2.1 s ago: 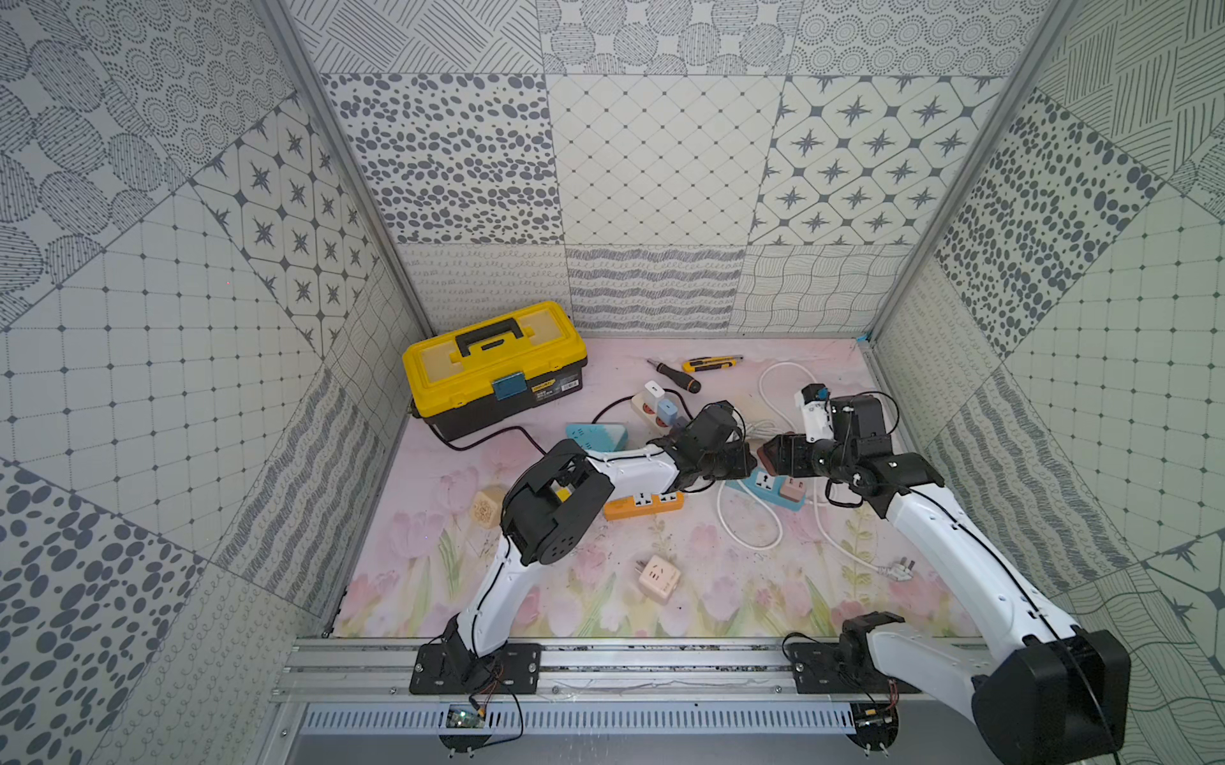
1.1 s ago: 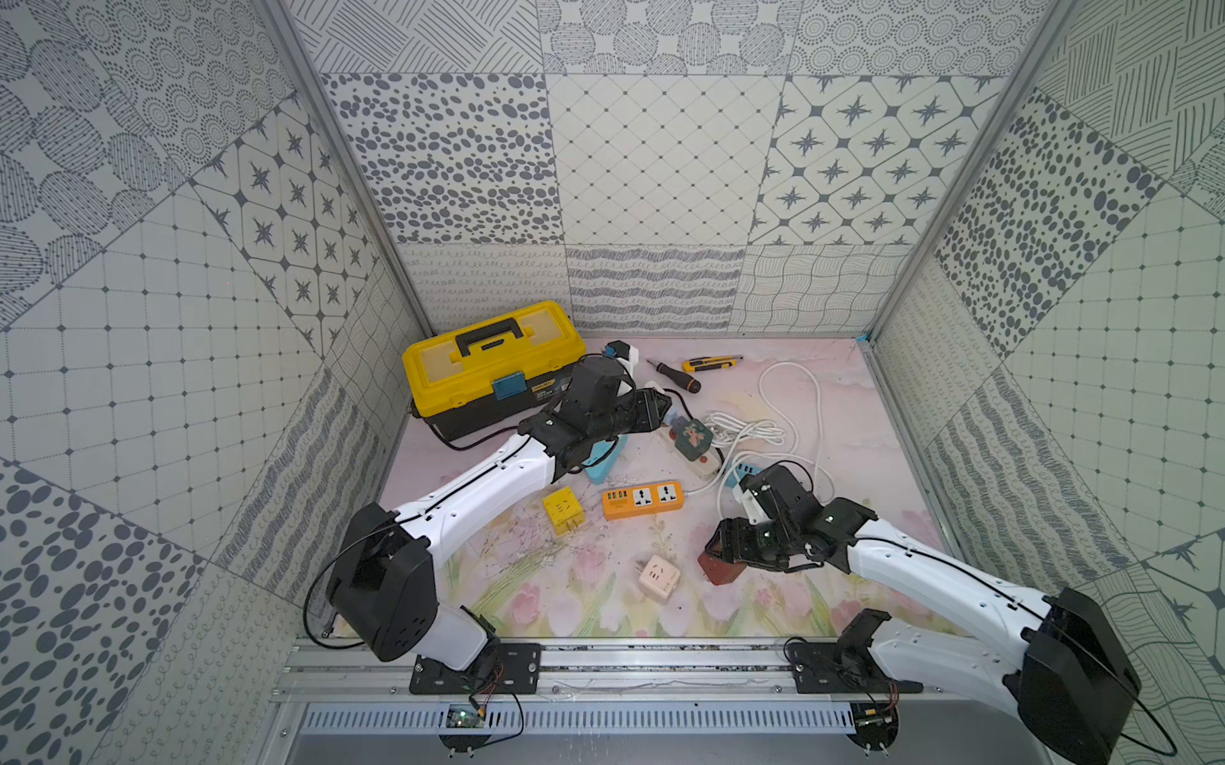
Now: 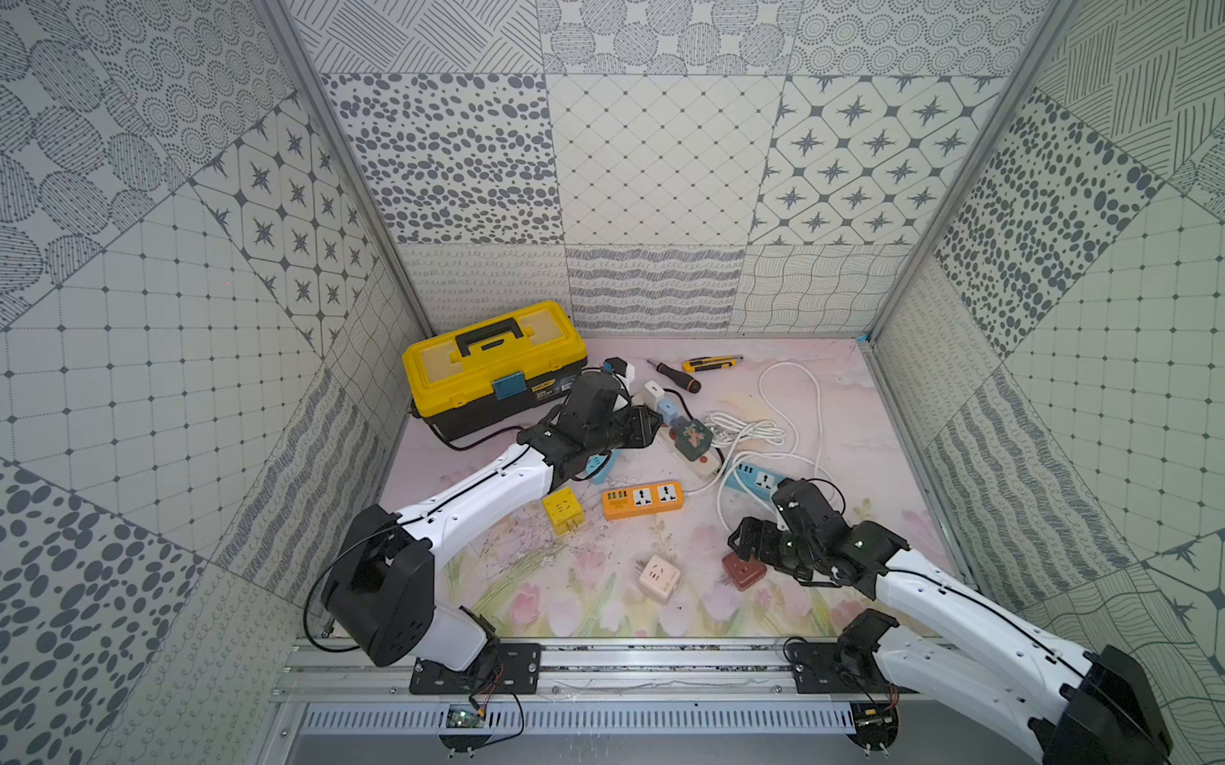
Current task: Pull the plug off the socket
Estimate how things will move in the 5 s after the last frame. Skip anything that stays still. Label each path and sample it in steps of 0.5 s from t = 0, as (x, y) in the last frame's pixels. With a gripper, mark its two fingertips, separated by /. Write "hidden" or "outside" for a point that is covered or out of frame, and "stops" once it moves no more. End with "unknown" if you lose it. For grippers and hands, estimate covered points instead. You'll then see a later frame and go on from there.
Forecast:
small pinkish-brown plug: hidden hidden (792, 490) (792, 490) hidden hidden hidden hidden hidden hidden (863, 483)
left gripper: (658, 430)/(662, 419) (672, 441)/(676, 430) (739, 462)/(741, 454) (764, 469)/(764, 461) (766, 473)/(766, 466) (768, 476)/(768, 469) (768, 476)/(768, 469) (769, 476)/(769, 468) (770, 464)/(771, 455) (744, 445)/(745, 434) (697, 442)/(698, 428)
right gripper: (735, 557)/(735, 530) (746, 550)/(747, 524) (794, 494)/(790, 476) (792, 486)/(784, 473) (786, 491)/(777, 477) (783, 493)/(774, 480) (783, 493)/(775, 482) (788, 488)/(780, 476) (799, 470)/(791, 460) (827, 468)/(818, 458) (853, 482)/(839, 468)

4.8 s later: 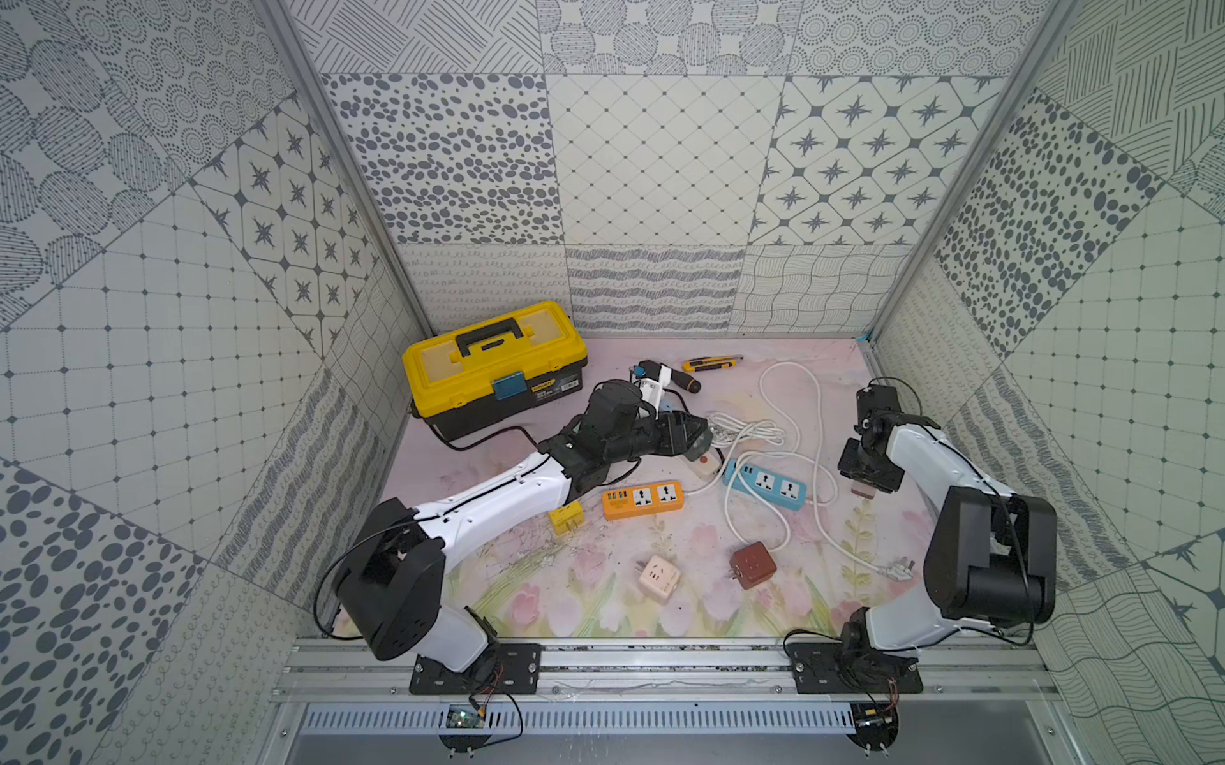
left gripper: (710, 440)/(710, 426) (670, 447)/(673, 431) (650, 447)/(654, 432) (649, 435)/(652, 424) (659, 430)/(661, 421) (670, 433)/(671, 425) stops
right gripper: (854, 482)/(842, 470) (852, 483)/(833, 464) (774, 468)/(762, 443) (701, 456)/(693, 430) stops

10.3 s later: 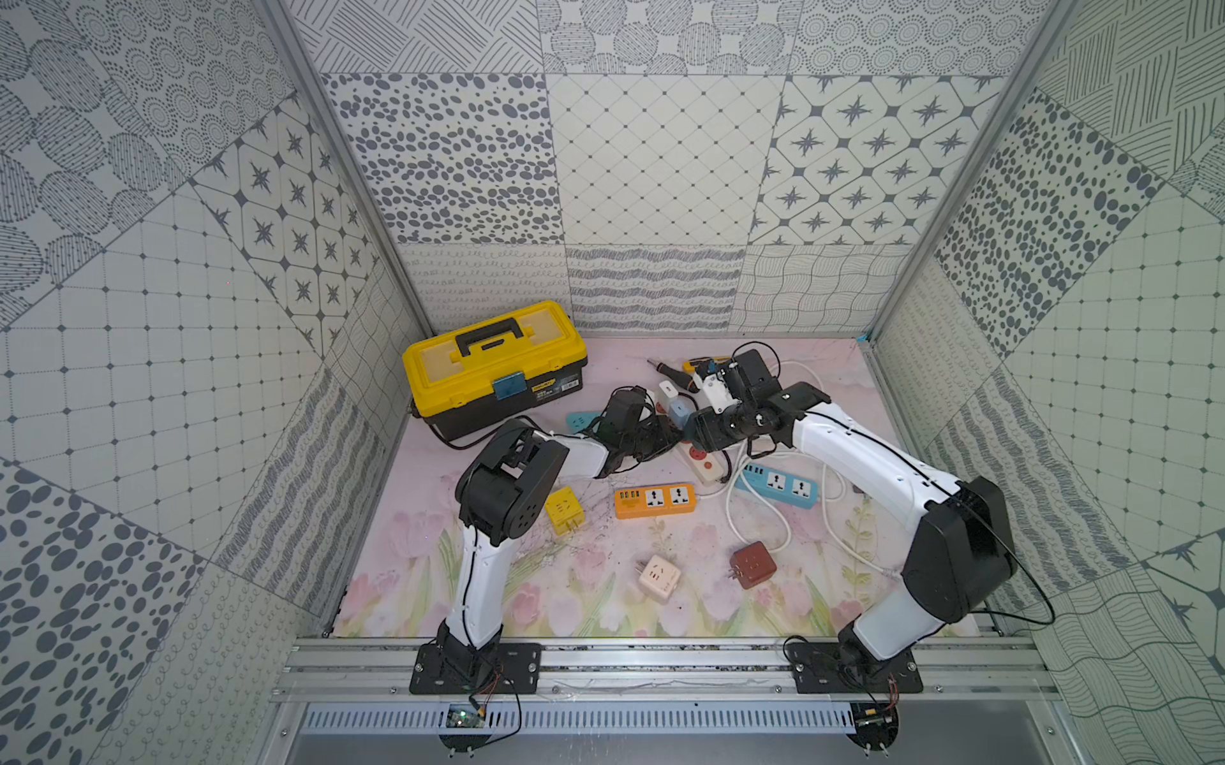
dark green cube adapter: (704, 430) (720, 453) (651, 499) (597, 550) (582, 566) (595, 558) (607, 553) stops
left gripper: (683, 440)/(683, 432) (685, 432)/(685, 423) (672, 396)/(674, 386) (618, 397)/(621, 385) (591, 409)/(594, 395) (598, 422)/(600, 410) (626, 436)/(628, 425) (674, 438)/(675, 430) (682, 433)/(682, 425) stops
right gripper: (704, 446)/(693, 421) (718, 470)/(712, 440) (649, 514)/(647, 484) (603, 563)/(592, 535) (590, 578)/(575, 551) (616, 546)/(601, 517) (658, 493)/(645, 466) (697, 448)/(685, 426) (695, 436)/(685, 421) stops

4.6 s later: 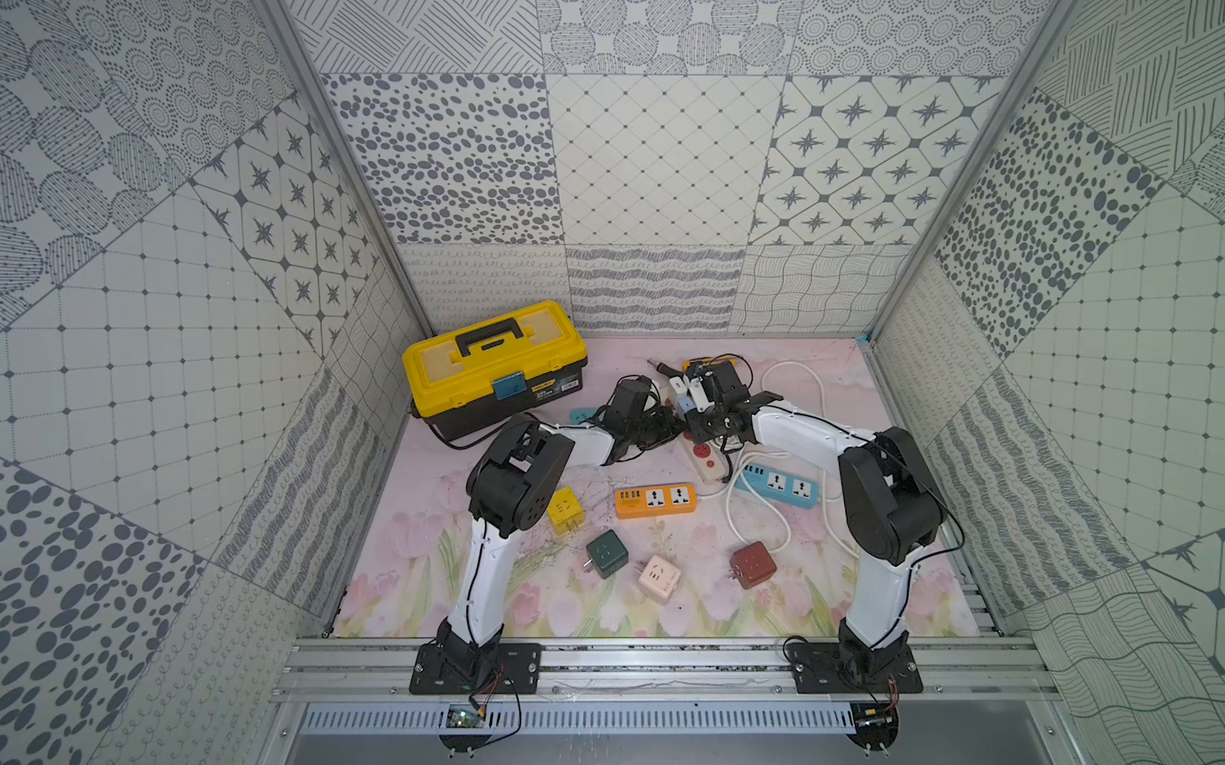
left gripper: (683, 430)/(683, 423) (685, 430)/(685, 423) (689, 428)/(689, 421) (683, 417)/(683, 405) (684, 434)/(688, 418) (685, 452)/(693, 431) (689, 462)/(699, 442) (701, 455)/(704, 448) stops

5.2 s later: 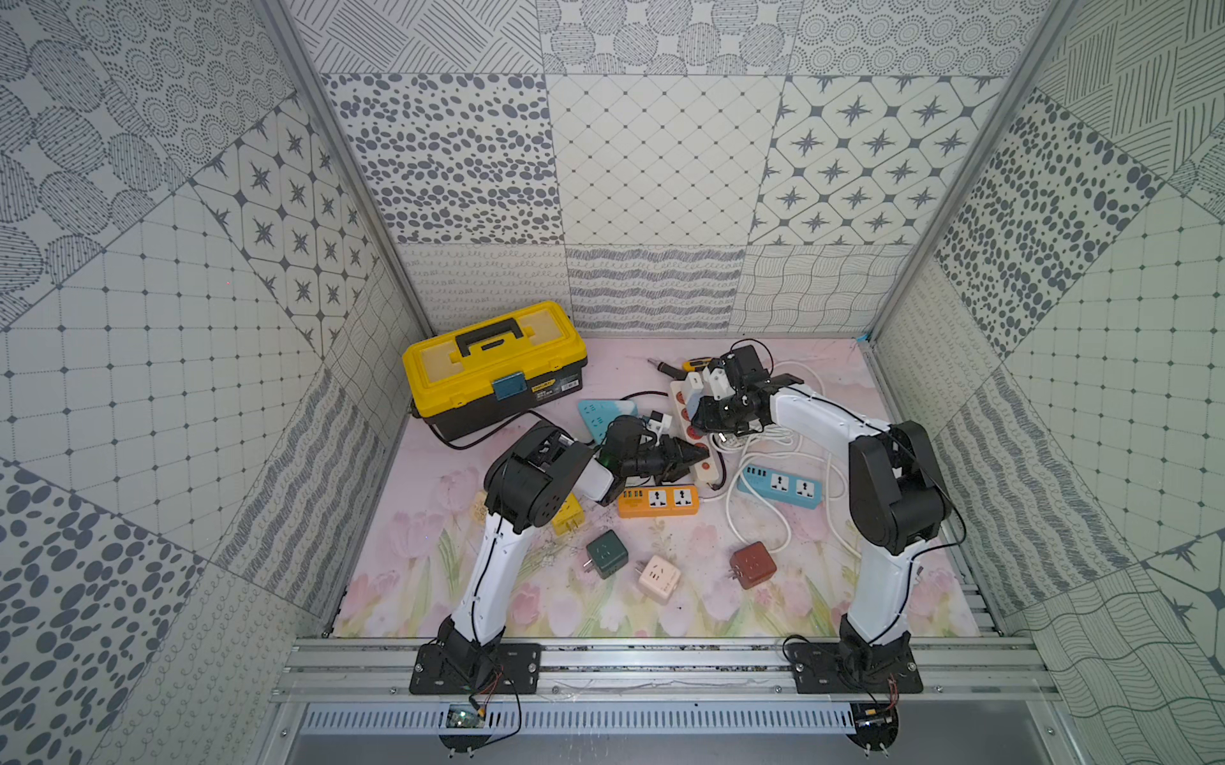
right gripper: (699, 426)/(691, 415) (718, 392)/(712, 381) (792, 415)/(787, 404) (806, 426)/(798, 415) (791, 416)/(786, 398) (693, 411)/(689, 390) (681, 421)/(674, 404) stops

